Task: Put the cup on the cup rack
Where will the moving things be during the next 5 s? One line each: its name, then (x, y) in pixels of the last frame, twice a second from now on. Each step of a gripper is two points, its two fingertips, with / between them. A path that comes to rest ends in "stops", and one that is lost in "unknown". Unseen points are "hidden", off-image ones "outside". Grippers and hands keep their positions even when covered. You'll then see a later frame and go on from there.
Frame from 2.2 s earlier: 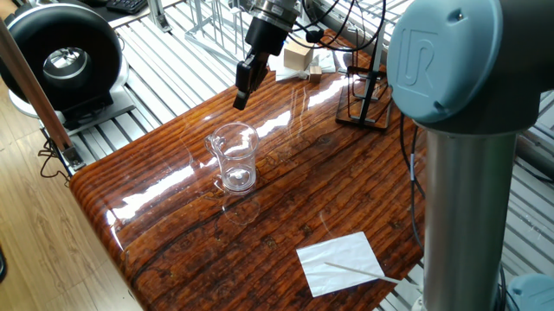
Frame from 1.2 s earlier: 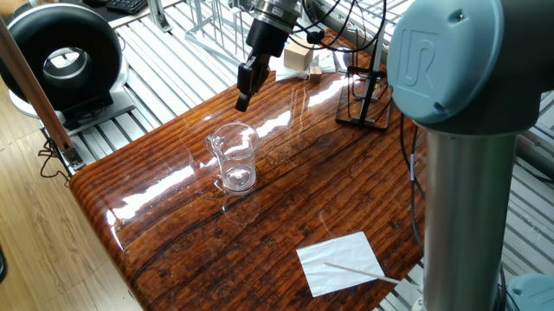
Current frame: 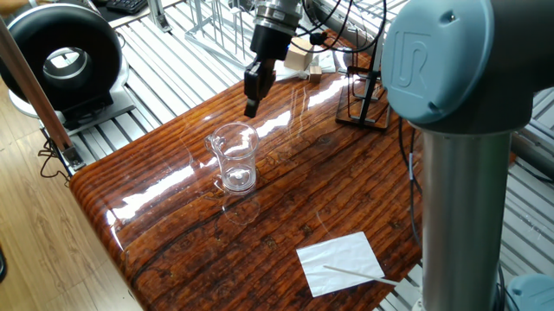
gripper: (249, 116)/(250, 116) (237, 117)/(239, 117) (228, 119)/(231, 118) (226, 122)/(230, 121) (223, 128)/(227, 127) (220, 132)/(224, 131) (223, 136)/(228, 134) (222, 139)/(227, 137) stops

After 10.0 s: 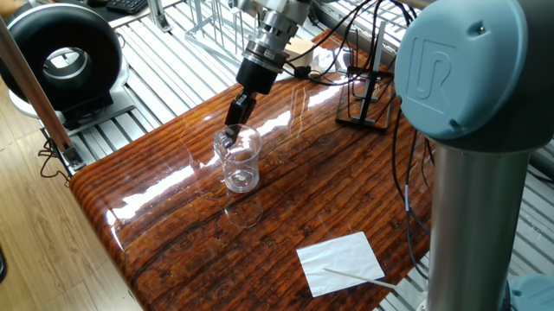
clear plastic cup: (240, 159) (240, 159) (239, 159) (237, 159) (234, 160) (225, 163) (221, 164) (215, 159) (220, 149) (231, 136) (247, 130)
gripper: (225, 143)/(230, 140) (226, 143)/(231, 141) (224, 144)/(229, 142) (220, 148)/(225, 145) (219, 151)/(223, 148) (219, 152)/(220, 151) (218, 153)/(219, 153) (212, 148)/(212, 148) (218, 136)/(218, 136) (227, 121)/(227, 121) (243, 111)/(243, 111)

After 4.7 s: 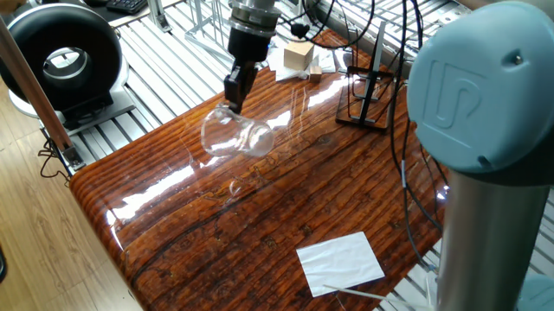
clear plastic cup: (236, 134) (254, 127) (272, 111) (282, 94) (292, 77) (298, 67) (301, 60) (304, 54) (311, 44) (316, 44) (318, 42)
gripper: (232, 117)/(232, 117) (250, 107)/(250, 107) (263, 91)/(263, 91) (271, 71)/(272, 71) (278, 57)/(278, 56) (282, 45)/(282, 44) (282, 44)/(282, 43) (283, 40)/(283, 39) (291, 28)/(291, 28) (296, 26)/(296, 26) (298, 23)/(298, 23)

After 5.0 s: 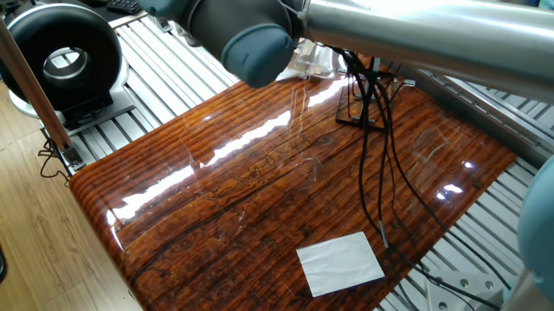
clear plastic cup: (318, 42) (318, 40) (319, 36) (318, 33) (317, 31) (321, 29) (325, 28) (328, 28) stops
gripper: (298, 23)/(298, 23) (298, 21)/(298, 20) (298, 8)/(298, 8) outside outside outside outside outside stops

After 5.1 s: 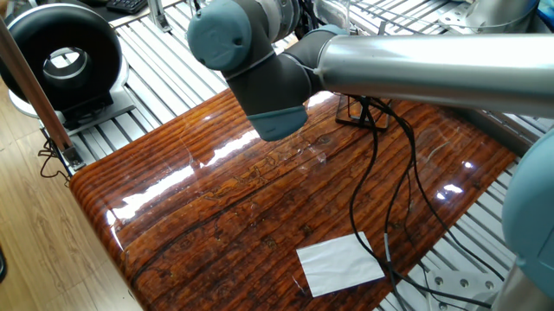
clear plastic cup: (329, 29) (332, 29) (336, 30) (343, 32) (352, 34) (362, 36) (363, 40) (361, 41) (360, 41) (360, 41) (356, 51)
gripper: outside (308, 1)/(308, 1) outside (319, 2)/(318, 2) (328, 8)/(328, 7) (337, 15)/(337, 14) (335, 17)/(335, 17) (329, 18)/(329, 18) (329, 18)/(329, 18) (329, 18)/(329, 18) (319, 26)/(319, 26)

